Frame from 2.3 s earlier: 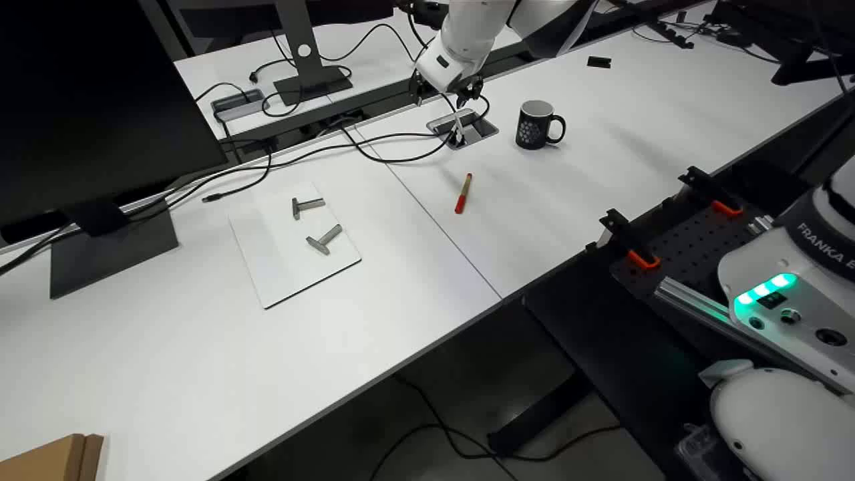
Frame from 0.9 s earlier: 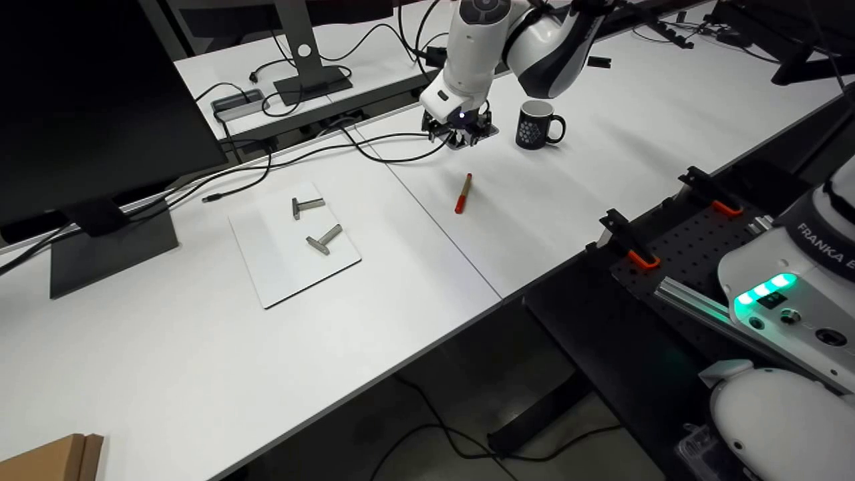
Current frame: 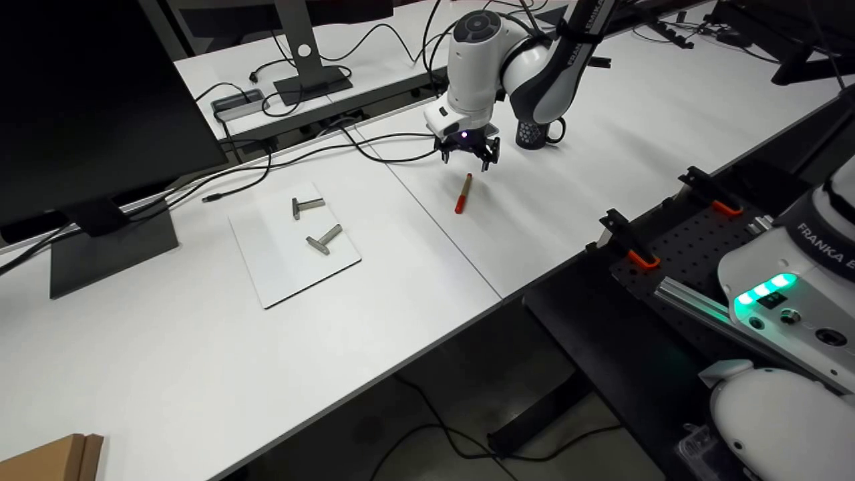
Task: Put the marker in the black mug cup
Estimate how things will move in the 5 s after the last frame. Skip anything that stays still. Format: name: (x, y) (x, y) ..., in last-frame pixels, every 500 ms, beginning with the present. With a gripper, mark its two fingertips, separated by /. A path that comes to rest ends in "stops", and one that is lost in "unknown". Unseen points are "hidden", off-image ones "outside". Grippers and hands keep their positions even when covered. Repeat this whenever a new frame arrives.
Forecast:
tan marker with red cap: (464, 194) (462, 194) (461, 194) (462, 178) (468, 151) (484, 124) (511, 105) (532, 84) (553, 63) (546, 61) (541, 73)
gripper: (448, 161)/(482, 169) (457, 177)/(482, 182) (464, 179)/(470, 180) (466, 170)/(471, 171) (473, 126)/(478, 128) (493, 103)/(498, 105) (524, 79)/(528, 82) (551, 45)/(555, 48) (574, 20)/(579, 23) (562, 18)/(567, 21) (553, 38)/(558, 40)

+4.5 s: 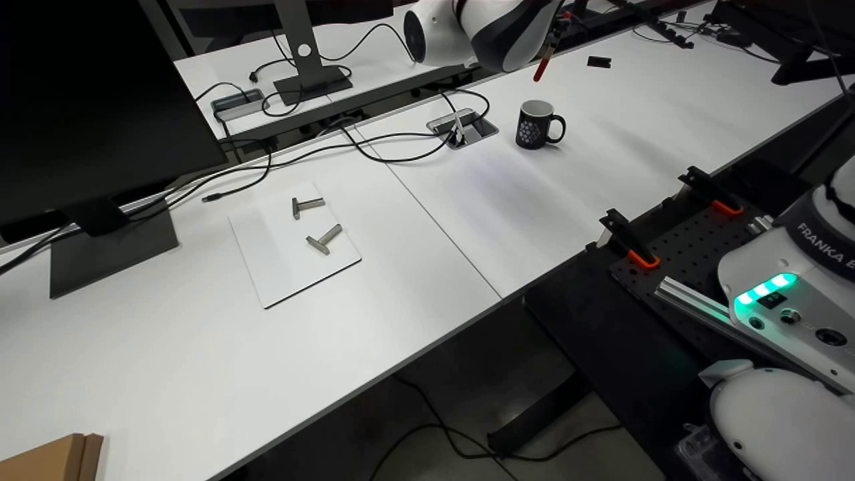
tan marker with red cap: (545, 61) (541, 74) (545, 75) (544, 86) (541, 112) stops
gripper: (560, 20)/(565, 23) (554, 38)/(558, 40) (559, 39)/(563, 41) (559, 46)/(563, 48) (551, 46)/(567, 54) (525, 51)/(553, 63) (485, 70)/(518, 77) (471, 93)/(507, 93) (467, 104)/(504, 99) (458, 113)/(493, 104) (465, 134)/(493, 116)

